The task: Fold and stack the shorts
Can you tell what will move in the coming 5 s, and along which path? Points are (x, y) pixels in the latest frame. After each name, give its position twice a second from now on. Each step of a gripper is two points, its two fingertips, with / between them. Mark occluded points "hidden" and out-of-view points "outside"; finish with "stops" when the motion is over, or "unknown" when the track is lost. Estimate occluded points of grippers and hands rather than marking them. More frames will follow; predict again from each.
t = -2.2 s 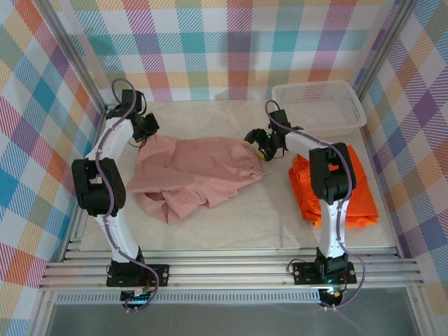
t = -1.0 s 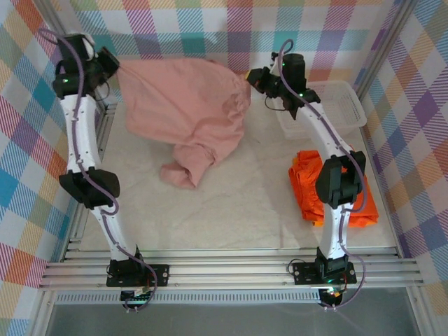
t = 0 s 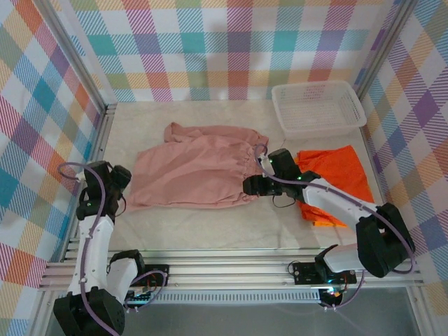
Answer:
pink shorts: (198, 169) (200, 173) (202, 177) (203, 179) (203, 179) (203, 179) (202, 177) (197, 173) (198, 174) stops
robot's left gripper: (115, 183)/(122, 172) (142, 161)/(158, 146) (156, 184)/(172, 170) (162, 120)/(177, 112) (178, 132)/(189, 130) (175, 137)/(182, 137) (172, 116)/(172, 116) (129, 96)/(142, 88) (147, 117)/(166, 107) (164, 182)/(185, 171) (161, 203)/(181, 191)
robot's right gripper: (244, 187)/(254, 187) (221, 163)/(237, 164) (230, 194)/(247, 198) (237, 199)/(256, 202) (235, 199)/(256, 202) (235, 198)/(255, 201) (235, 198)/(256, 202) (235, 198)/(255, 202) (234, 195)/(255, 199) (227, 146)/(249, 151) (223, 141)/(243, 147)

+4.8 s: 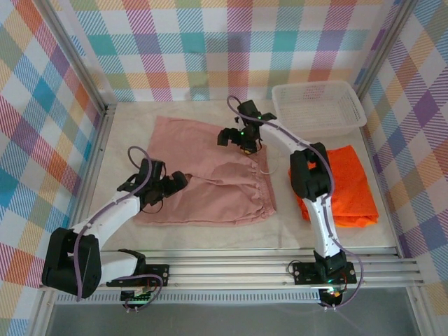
pink shorts: (199, 176) (201, 174) (202, 172) (203, 171) (203, 171) (203, 171) (203, 171) (203, 171) (204, 160) (198, 161) (192, 161)
robot's left gripper: (162, 193)/(182, 181) (158, 209)/(177, 195) (152, 220)/(170, 204) (134, 213)/(149, 193) (138, 239)/(148, 221) (144, 237)/(148, 230) (145, 227)/(145, 226) (145, 224)/(145, 224) (133, 199)/(133, 198) (103, 166)/(103, 166) (118, 142)/(119, 142)
robot's right gripper: (222, 144)/(242, 149) (232, 136)/(251, 144) (237, 132)/(255, 141) (231, 127)/(249, 136) (241, 135)/(259, 143) (256, 166)/(275, 175) (267, 198)/(279, 209) (263, 201)/(271, 210) (264, 195)/(264, 196) (261, 187)/(261, 187) (264, 184)/(264, 184)

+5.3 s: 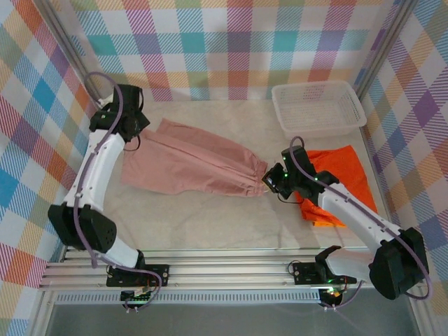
pink shorts: (188, 162) (192, 155) (201, 153) (203, 153) (201, 157) (194, 174) stops
robot's left gripper: (131, 125)/(131, 125) (146, 109)/(147, 109) (149, 109)/(168, 96) (153, 136)/(171, 121) (147, 166)/(162, 150) (138, 195)/(153, 176) (151, 177)/(166, 160) (157, 200)/(173, 184) (157, 197)/(172, 181) (155, 179)/(170, 163) (165, 193)/(182, 179)
robot's right gripper: (264, 180)/(265, 180) (265, 166)/(266, 166) (267, 138)/(277, 157) (243, 134)/(257, 152) (245, 140)/(259, 156) (240, 150)/(254, 165) (208, 130)/(222, 142) (199, 145)/(213, 157) (201, 140)/(213, 153) (224, 131)/(243, 138) (257, 174)/(275, 180)

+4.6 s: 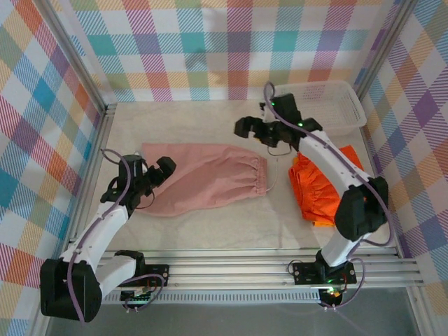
pink shorts: (193, 177) (193, 177) (192, 177) (192, 176) (200, 175) (219, 171) (238, 168) (244, 169) (241, 173) (240, 175) (238, 177)
robot's left gripper: (157, 179)/(172, 164) (165, 194)/(182, 179) (165, 193)/(182, 179) (165, 195)/(182, 180) (159, 182)/(177, 169) (174, 183)/(181, 177) (196, 195)/(196, 195) (210, 198)/(210, 198) (217, 197)/(217, 197) (218, 196)/(218, 196) (211, 198)/(218, 194)
robot's right gripper: (237, 131)/(256, 138) (255, 175)/(273, 181) (249, 175)/(263, 179) (252, 175)/(252, 175) (263, 157)/(264, 157) (282, 143)/(283, 143) (288, 132)/(289, 131) (271, 128)/(272, 127) (244, 150)/(245, 149) (230, 163)/(231, 162) (211, 174)/(220, 171)

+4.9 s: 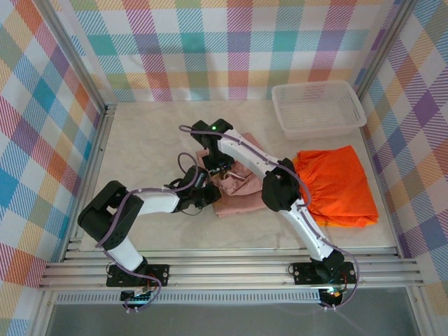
robot's left gripper: (217, 196)/(220, 195) (193, 183)/(210, 172) (217, 154)/(231, 144) (219, 167)/(232, 157) (199, 166)/(212, 157) (202, 167)/(211, 163) (199, 170)/(209, 166) (202, 169)/(206, 167) (195, 159)/(195, 159) (187, 169)/(188, 168) (181, 153)/(198, 143)
robot's right gripper: (216, 174)/(223, 172) (216, 140)/(236, 144) (233, 169)/(252, 175) (247, 177)/(263, 188) (246, 181)/(261, 193) (246, 181)/(260, 193) (245, 181)/(260, 192) (244, 180)/(259, 192) (244, 181)/(259, 192) (244, 180)/(258, 192) (241, 173)/(257, 184)

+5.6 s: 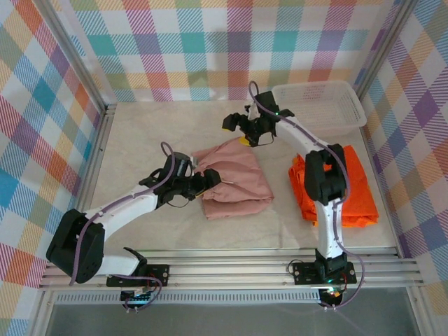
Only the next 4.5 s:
pink shorts: (233, 179) (233, 180) (233, 181) (233, 180) (234, 179) (228, 185) (225, 187) (225, 187) (225, 189) (252, 187)
robot's left gripper: (206, 190)/(220, 181) (218, 189)/(233, 182) (220, 200)/(235, 195) (216, 172)/(235, 165) (221, 185)/(240, 178) (214, 194)/(232, 189) (213, 195)/(230, 192) (213, 195)/(230, 192) (208, 194)/(226, 189) (198, 179)/(216, 173)
robot's right gripper: (223, 129)/(238, 140) (220, 136)/(235, 147) (224, 136)/(237, 149) (230, 133)/(246, 143) (257, 134)/(276, 140) (250, 154)/(267, 159) (242, 176)/(256, 178) (243, 181)/(252, 181) (244, 184)/(244, 184) (264, 166)/(265, 166)

